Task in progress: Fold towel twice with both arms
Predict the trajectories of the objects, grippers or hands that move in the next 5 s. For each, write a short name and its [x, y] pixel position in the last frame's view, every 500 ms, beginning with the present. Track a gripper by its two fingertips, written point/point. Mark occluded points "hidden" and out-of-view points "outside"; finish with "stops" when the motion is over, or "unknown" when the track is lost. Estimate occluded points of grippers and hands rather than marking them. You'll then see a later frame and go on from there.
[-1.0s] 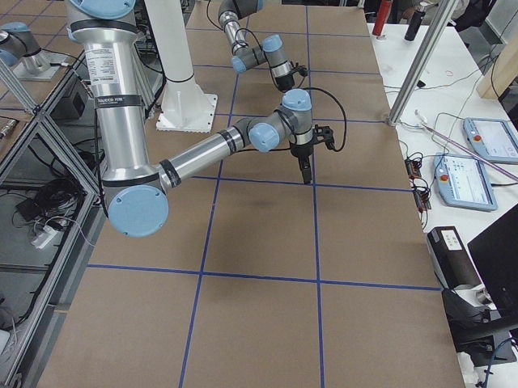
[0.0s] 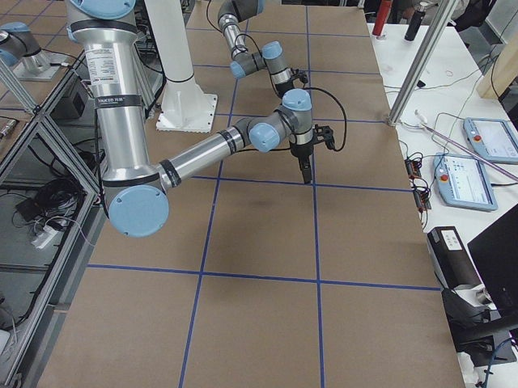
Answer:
robot's left gripper: [297, 118]/[299, 120] [297, 108]/[300, 114] [298, 76]/[296, 85] [301, 39]/[295, 48] [303, 8]/[296, 16] outside/[285, 6] outside outside outside stops
robot's right gripper: [302, 165]/[307, 182] [304, 165]/[309, 183] [301, 190]/[308, 211] [277, 235]/[284, 261] [258, 260]/[260, 288] [257, 264]/[259, 293] [261, 254]/[264, 283] [264, 248]/[268, 276] [263, 249]/[266, 278] [261, 253]/[264, 282] [261, 254]/[264, 283]

